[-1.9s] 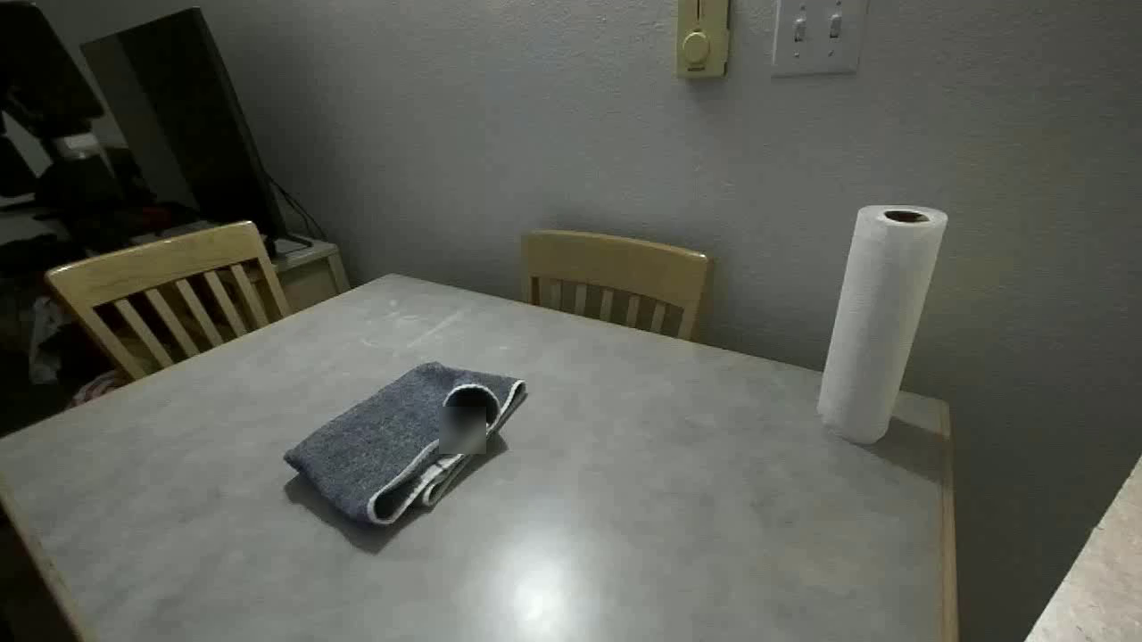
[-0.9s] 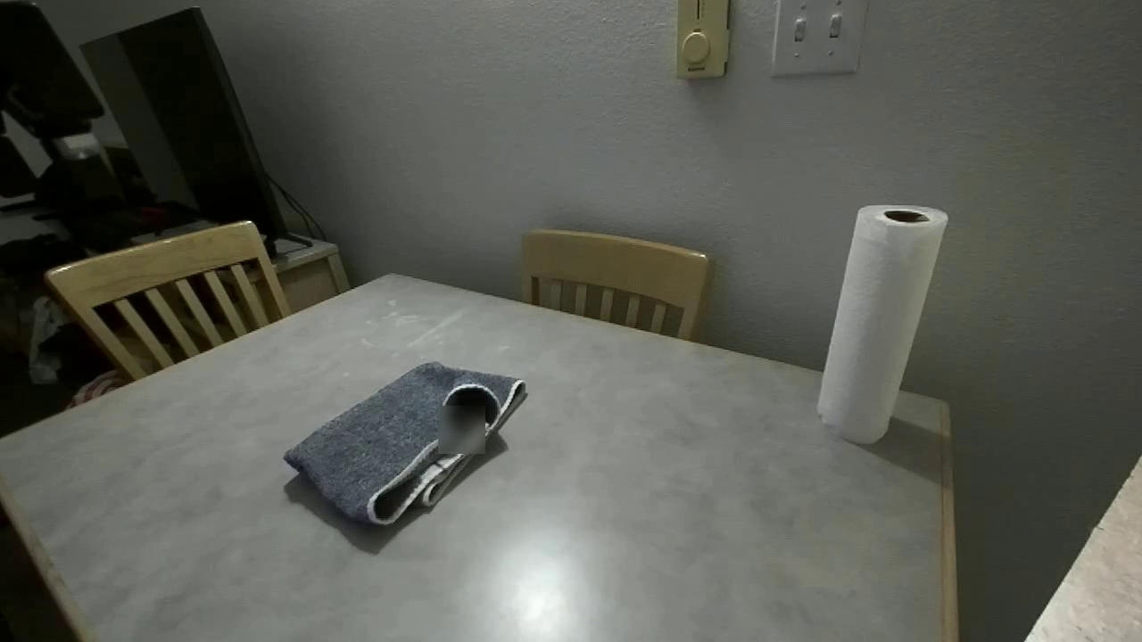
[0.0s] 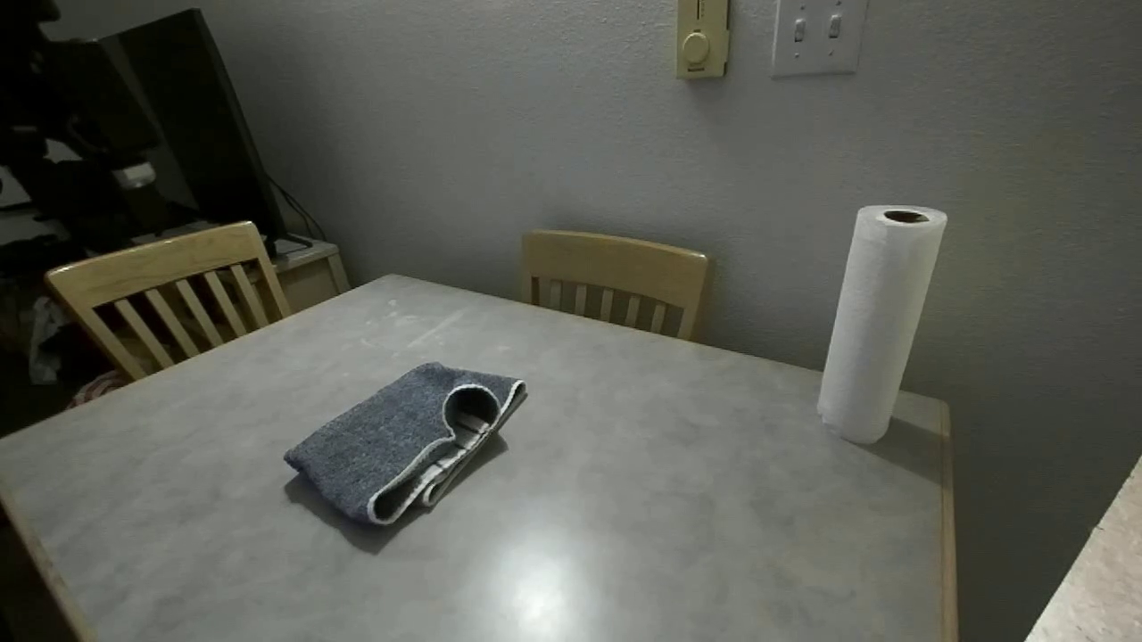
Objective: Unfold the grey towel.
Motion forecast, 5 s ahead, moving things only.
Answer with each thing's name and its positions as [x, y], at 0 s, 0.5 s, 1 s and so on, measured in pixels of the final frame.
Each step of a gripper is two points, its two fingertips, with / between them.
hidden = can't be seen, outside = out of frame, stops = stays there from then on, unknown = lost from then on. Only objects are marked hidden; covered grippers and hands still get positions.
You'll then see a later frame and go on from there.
gripper: [157, 212]/[74, 208] [288, 268]/[203, 263] [330, 335]/[247, 322] [341, 365]/[257, 351] [364, 373]/[283, 363] [412, 380]/[336, 378] [473, 414]/[404, 412] [506, 420]/[438, 418] [509, 407]/[441, 410] [525, 382]/[460, 393] [536, 376]/[474, 388]

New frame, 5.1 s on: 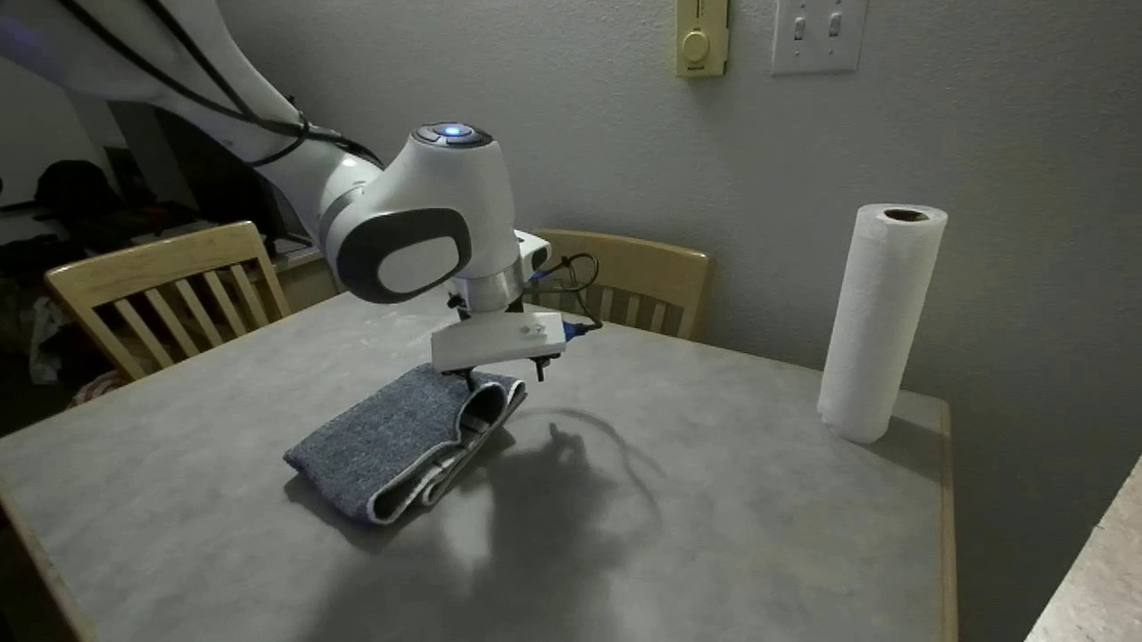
grey towel: [405, 440] [405, 440] [405, 440] [405, 440] [405, 440] [405, 440] [405, 440] [405, 440] [407, 433] [418, 412] [431, 386]
gripper: [537, 378]/[476, 389] [521, 389]/[458, 392] [499, 399]/[433, 390] [499, 398]/[434, 389] [501, 393]/[436, 386] [501, 401]/[437, 394] [488, 405]/[455, 401] [476, 400]/[473, 400] [455, 375]/[452, 374] [433, 300]/[430, 299] [409, 267]/[407, 266]

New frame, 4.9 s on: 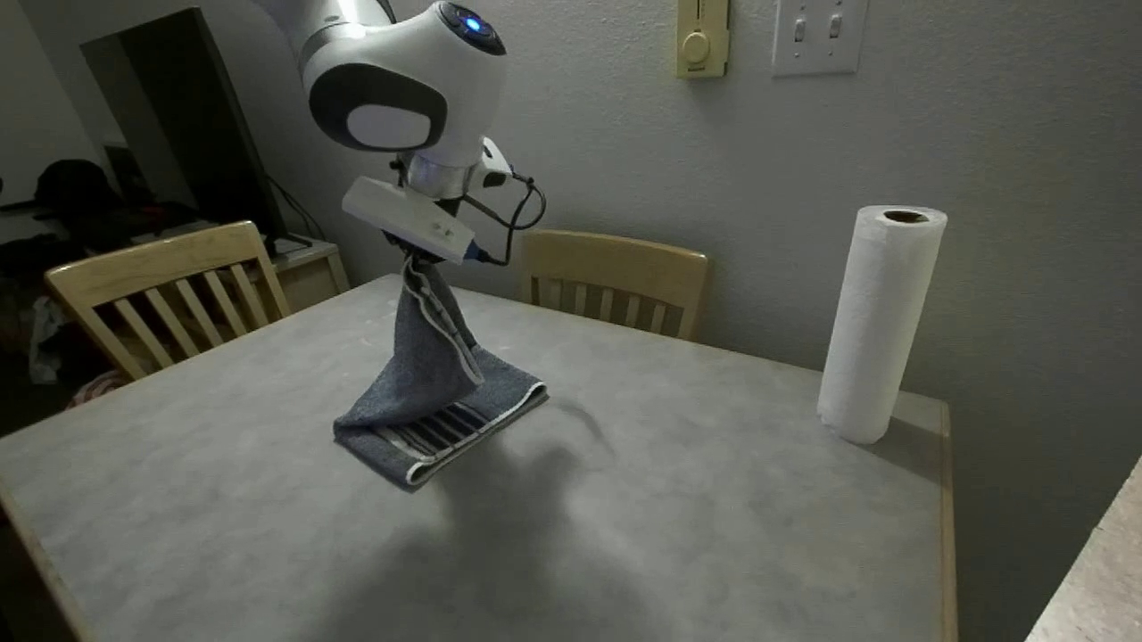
grey towel: [432, 391] [430, 372] [423, 365] [418, 365] [418, 368] [411, 370] stops
gripper: [415, 271]/[412, 270] [401, 254]/[399, 252] [389, 255]/[387, 253] [375, 270]/[373, 268] [369, 287]/[367, 285] [351, 288]/[348, 286] [334, 312]/[324, 308] [340, 321]/[304, 305] [373, 275]/[322, 255] [433, 263]/[388, 248] [459, 292]/[440, 286]

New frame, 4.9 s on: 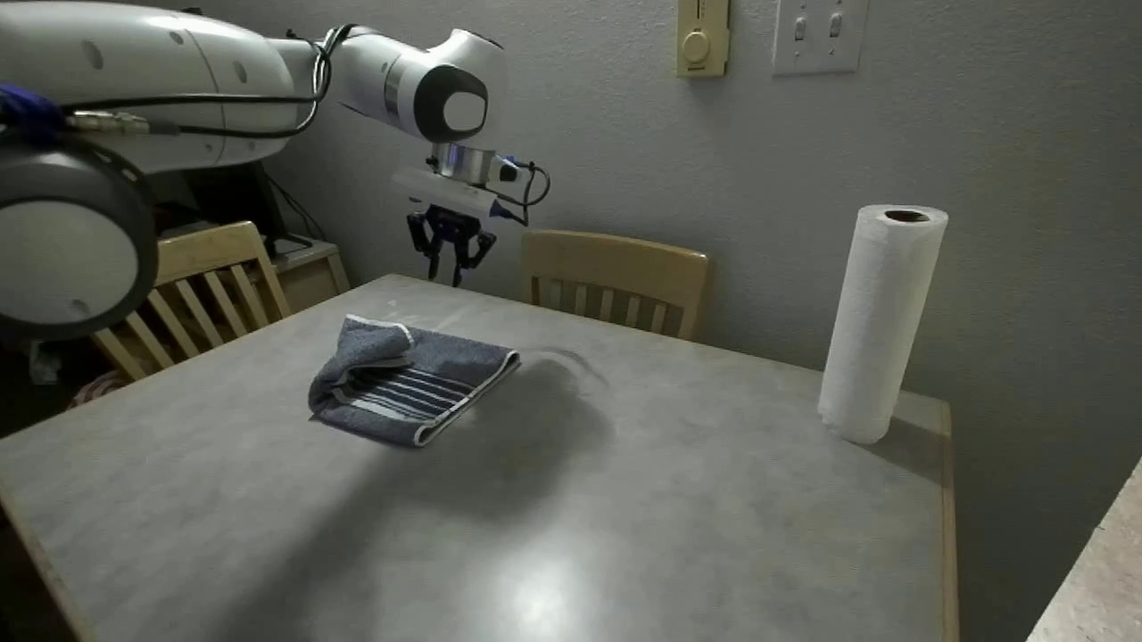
grey towel: [409, 378] [409, 378] [409, 378] [409, 378] [409, 378] [411, 379] [444, 387] [462, 393] [480, 400] [489, 403] [489, 403]
gripper: [457, 287]/[435, 281] [477, 322]/[476, 322] [478, 350]/[477, 350] [470, 356]/[470, 356] [469, 371]/[469, 371] [473, 376]/[472, 376] [507, 388]/[507, 388] [549, 407]/[548, 407] [551, 405]/[551, 405] [537, 394]/[537, 394] [509, 378]/[508, 378]

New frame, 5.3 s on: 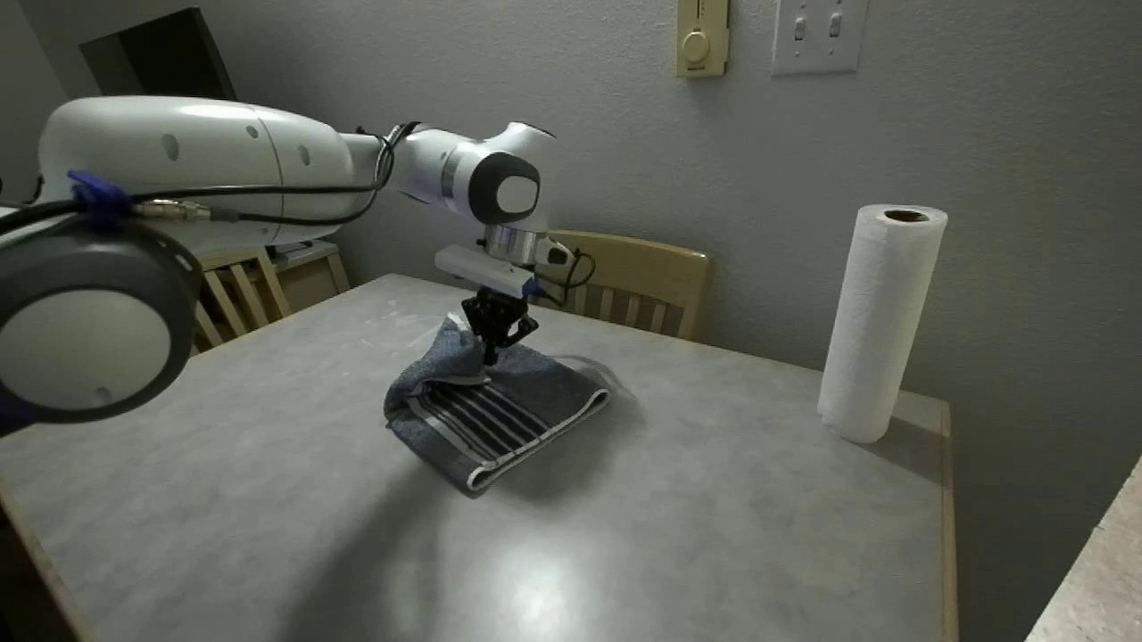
gripper: [491, 367]/[491, 367] [460, 356]/[460, 356] [440, 355]/[440, 355] [417, 344]/[417, 344] [388, 334]/[388, 334] [346, 326]/[346, 326] [341, 325]/[341, 324] [398, 334]/[398, 334] [441, 360]/[441, 359] [445, 384]/[444, 383] [434, 373]/[434, 372]

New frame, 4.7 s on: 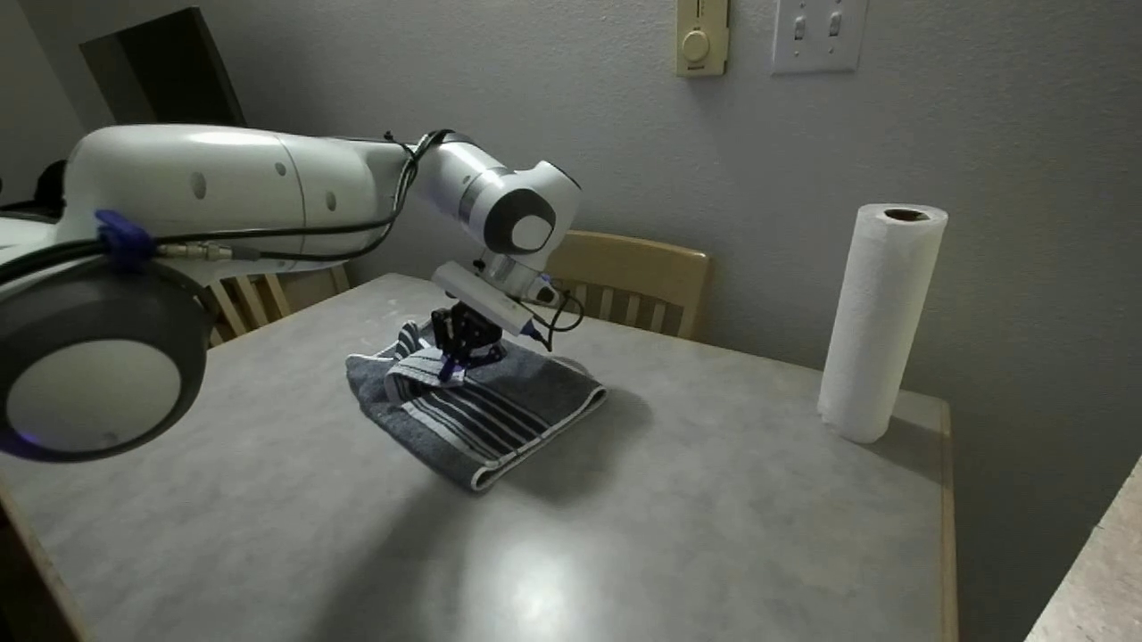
gripper: [444, 383]/[443, 383] [428, 363]/[427, 362] [436, 365]/[435, 365] [446, 377]/[441, 372] [468, 398]/[441, 374] [480, 397]/[438, 362] [479, 397]/[438, 362] [479, 392]/[438, 358] [479, 390]/[438, 356] [478, 387]/[437, 353] [474, 379]/[434, 345]

